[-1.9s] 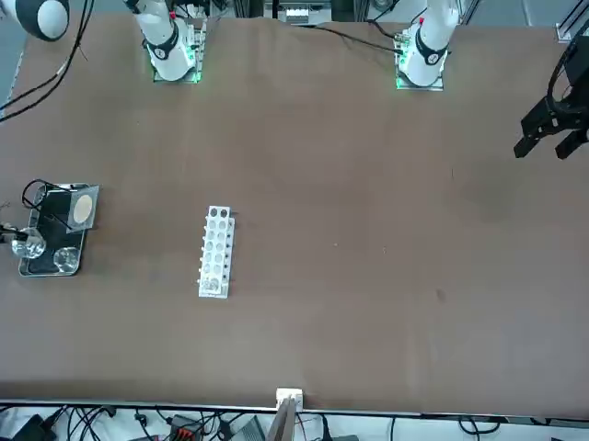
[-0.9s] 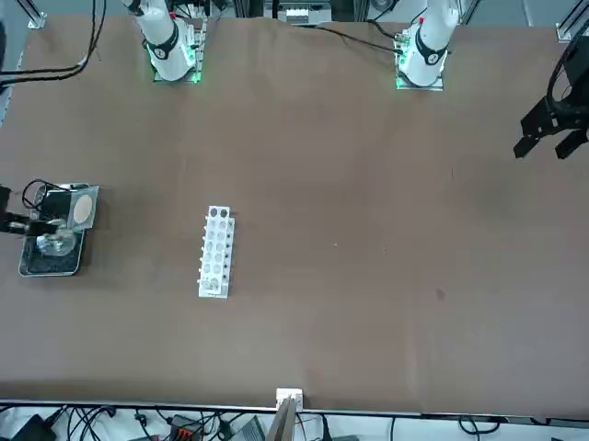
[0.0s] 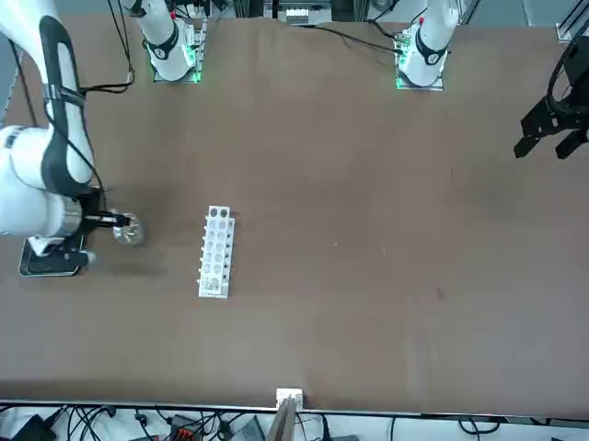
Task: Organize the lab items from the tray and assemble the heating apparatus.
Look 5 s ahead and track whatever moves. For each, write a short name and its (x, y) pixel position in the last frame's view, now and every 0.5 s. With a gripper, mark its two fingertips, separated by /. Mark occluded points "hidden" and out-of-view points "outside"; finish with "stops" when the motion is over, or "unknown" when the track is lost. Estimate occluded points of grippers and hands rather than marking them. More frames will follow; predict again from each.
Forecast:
glass alcohol lamp: (129, 230) (149, 229) stops
left gripper: (129, 224)/(130, 219) (149, 226)/(150, 220) (152, 227)/(153, 220) (153, 226)/(154, 220) (152, 226)/(153, 220) (154, 231)/(156, 221) (127, 231)/(129, 224) (96, 227)/(98, 221) (60, 219)/(63, 213) (32, 210)/(35, 205) (29, 208)/(32, 203)

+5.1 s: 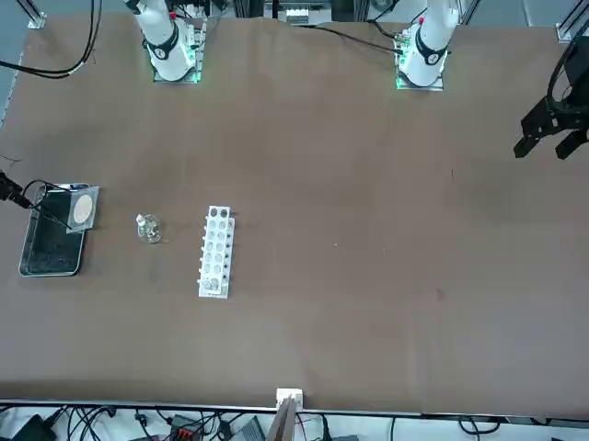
left gripper: (29, 208)/(31, 203) (34, 212)/(37, 208) (38, 213)/(42, 208) (41, 214)/(45, 206) stops

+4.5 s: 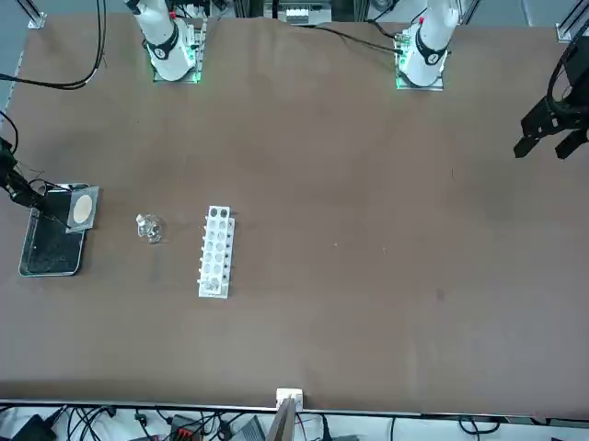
black metal tripod stand: (46, 202) (45, 202) (45, 202) (44, 202) (43, 201) (34, 204) (16, 197) (29, 197) (63, 200) (100, 202) (128, 207)
left gripper: (43, 210)/(47, 204) (43, 210)/(46, 204) (42, 210)/(45, 205) (41, 209)/(44, 205) (41, 209)/(44, 204) (35, 213)/(39, 208) (17, 206)/(21, 200) (30, 206)/(34, 201) (66, 211)/(69, 206) (106, 215)/(109, 210) (139, 217)/(142, 212)

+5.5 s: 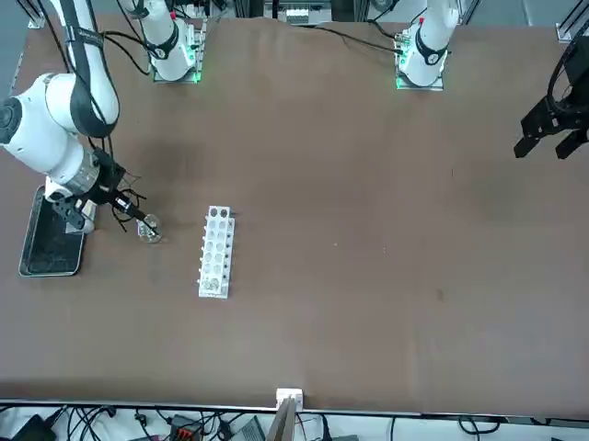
black metal tripod stand: (133, 211) (136, 218) (139, 222) (144, 223) stops
left gripper: (143, 220)/(145, 215) (146, 228)/(148, 223) (148, 232)/(151, 228) (152, 233)/(155, 229) (154, 233)/(156, 229) (155, 235)/(159, 230) (144, 232)/(149, 226) (122, 224)/(126, 218) (94, 214)/(98, 206) (82, 210)/(85, 201) (88, 213)/(92, 204)

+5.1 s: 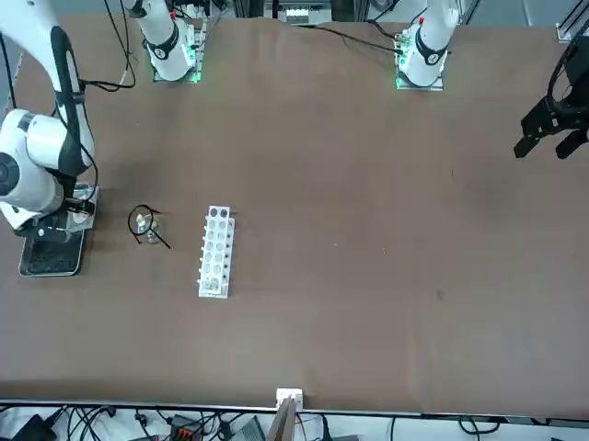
left gripper: (91, 214)/(95, 205) (100, 216)/(103, 208) (106, 218)/(108, 210) stops

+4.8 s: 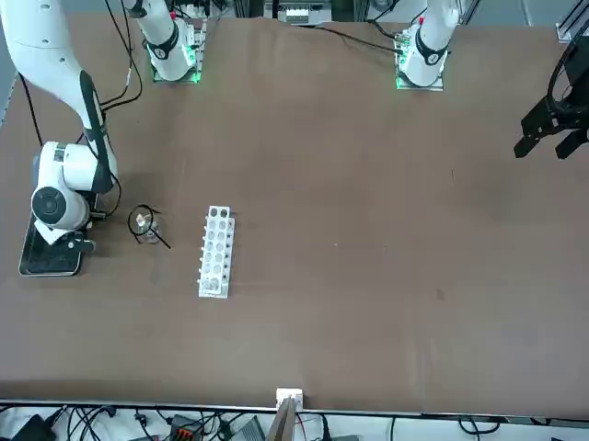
left gripper: (105, 220)/(107, 214) (104, 220)/(106, 215) (104, 221)/(105, 215) (102, 222)/(103, 216) (98, 223)/(99, 218) (94, 223)/(95, 219) (90, 223)/(91, 220) (84, 224)/(84, 220) (75, 228)/(76, 224) (66, 233)/(67, 230) (83, 234)/(83, 230)

